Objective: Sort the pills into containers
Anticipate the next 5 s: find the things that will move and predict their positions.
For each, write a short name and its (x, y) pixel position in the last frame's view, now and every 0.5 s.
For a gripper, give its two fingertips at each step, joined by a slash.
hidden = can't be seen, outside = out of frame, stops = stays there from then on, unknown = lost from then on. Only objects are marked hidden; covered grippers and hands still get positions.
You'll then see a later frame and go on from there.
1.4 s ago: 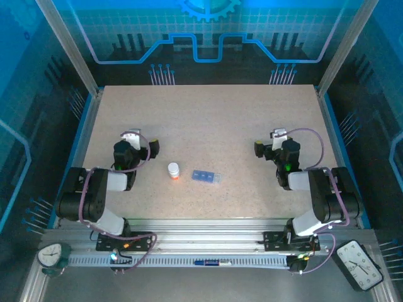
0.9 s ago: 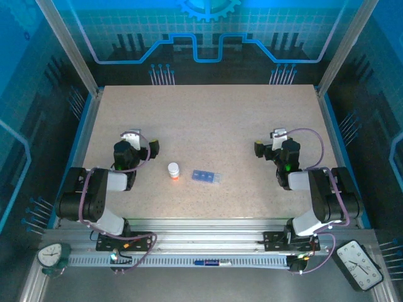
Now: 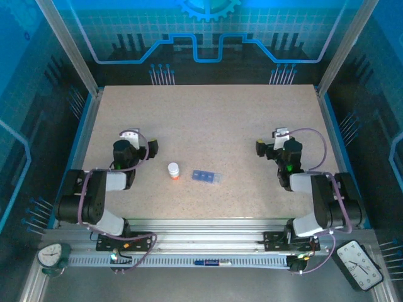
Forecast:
blue pill organizer: (207, 177) (207, 177) (207, 177) (207, 177) (207, 177) (207, 177) (207, 177) (207, 177) (207, 177) (211, 165) (215, 154)
robot's left gripper: (132, 140)/(153, 141) (124, 127)/(146, 124) (124, 124)/(147, 121) (127, 124)/(149, 120) (132, 118)/(154, 114) (136, 114)/(157, 111) (139, 115)/(158, 108) (135, 113)/(154, 104) (134, 114)/(153, 104) (133, 114)/(151, 102) (144, 109)/(160, 98)
robot's right gripper: (261, 140)/(282, 137) (269, 118)/(289, 122) (251, 129)/(265, 136) (238, 133)/(256, 136) (243, 136)/(267, 133) (216, 162)/(230, 156) (207, 179)/(219, 169) (207, 181)/(217, 170) (207, 184)/(216, 173) (210, 182)/(216, 175) (213, 175)/(219, 170)

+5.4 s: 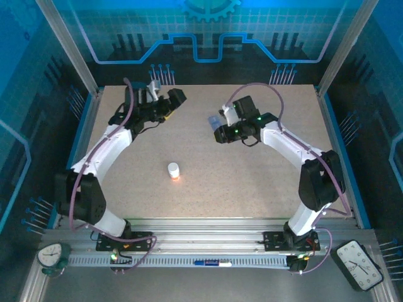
blue pill organizer: (218, 128) (217, 120) (216, 119) (215, 120) (215, 122) stops
robot's left gripper: (174, 110)/(186, 98) (200, 113)/(211, 102) (202, 113)/(213, 101) (206, 113)/(216, 101) (208, 114)/(219, 103) (205, 115)/(217, 104) (206, 116)/(218, 105) (206, 116)/(218, 104) (207, 114)/(219, 102) (204, 115)/(216, 104) (207, 118)/(220, 108)
robot's right gripper: (216, 137)/(223, 135) (214, 130)/(220, 128) (212, 129)/(219, 128) (212, 130)/(219, 129) (212, 131)/(218, 130) stops

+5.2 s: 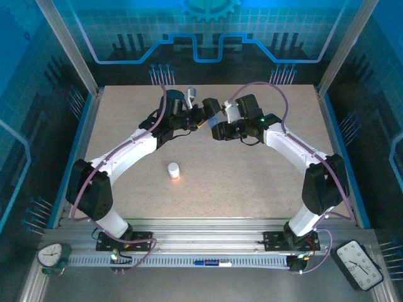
blue pill organizer: (215, 124) (215, 127) (216, 127) (216, 126) (216, 126) (216, 126) (217, 130) (218, 137) (217, 143) (216, 149) (216, 153)
robot's left gripper: (207, 119)/(220, 108) (212, 116)/(225, 105) (208, 119)/(222, 109) (208, 118)/(222, 108) (209, 117)/(223, 107) (211, 116)/(225, 104) (217, 108)/(229, 96) (190, 108)/(203, 96) (186, 120)/(201, 109) (186, 120)/(201, 109) (187, 117)/(204, 107)
robot's right gripper: (212, 134)/(218, 133) (213, 137)/(219, 137) (216, 134)/(222, 133) (215, 134)/(221, 133) (213, 134)/(219, 134) (214, 134)/(220, 133) (212, 136)/(218, 135) (217, 149)/(223, 147) (214, 161)/(219, 158) (212, 167)/(225, 158) (230, 158)/(245, 152)

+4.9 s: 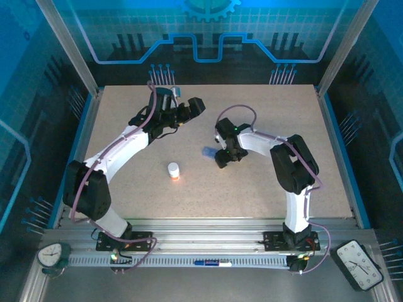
robot's left gripper: (187, 117)/(203, 107) (188, 118)/(205, 111) (190, 132)/(209, 135) (195, 140)/(212, 149) (196, 146)/(212, 158) (195, 145)/(210, 158) (192, 138)/(208, 150) (191, 135)/(207, 146) (194, 127)/(211, 137) (179, 104)/(200, 108) (161, 111)/(183, 110)
robot's right gripper: (223, 164)/(237, 156) (230, 155)/(245, 151) (222, 147)/(237, 146) (224, 149)/(238, 148) (223, 149)/(237, 149) (223, 150)/(237, 149) (223, 150)/(237, 149) (222, 150)/(236, 150) (221, 149)/(237, 149) (220, 146)/(235, 147) (203, 158)/(218, 158)

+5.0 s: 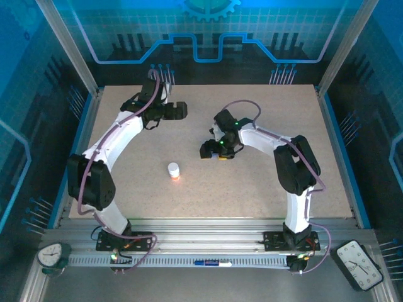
blue pill organizer: (217, 152) (215, 150) (213, 147) (213, 145) (213, 143) (213, 141) hidden hidden hidden (213, 141) (213, 141)
robot's left gripper: (161, 111)/(182, 110) (159, 113)/(180, 112) (159, 114)/(180, 112) (159, 117)/(180, 115) (158, 118)/(179, 116) (141, 122)/(161, 114) (130, 132)/(146, 119) (130, 135)/(145, 121) (131, 135)/(146, 121) stops
robot's right gripper: (203, 158)/(218, 159) (198, 160)/(212, 161) (196, 157)/(210, 158) (193, 152)/(207, 155) (191, 148)/(204, 151) (188, 145)/(202, 144) (173, 161)/(188, 152) (168, 172)/(182, 162) (169, 174)/(181, 165) stops

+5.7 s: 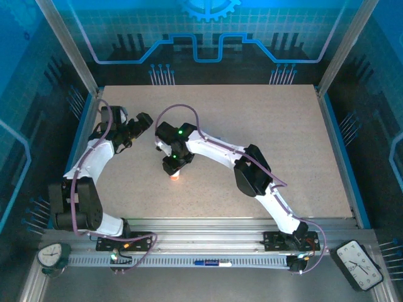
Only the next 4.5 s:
white and orange pill bottle: (174, 172) (189, 155) (206, 135) (222, 117) (219, 120) (216, 124) (212, 127) stops
robot's left gripper: (135, 135)/(149, 122) (138, 121)/(152, 109) (164, 104)/(180, 101) (185, 112)/(202, 118) (200, 127)/(214, 140) (199, 125)/(212, 139) (200, 126)/(211, 139) (201, 125)/(212, 137) (199, 123)/(211, 136) (202, 125)/(212, 140)
robot's right gripper: (171, 173)/(178, 167) (178, 159)/(186, 155) (200, 129)/(208, 127) (220, 114)/(228, 114) (219, 113)/(225, 114) (217, 119)/(222, 121) (212, 124)/(218, 125) (211, 123)/(216, 125) (216, 124)/(221, 127) (215, 124)/(219, 127)

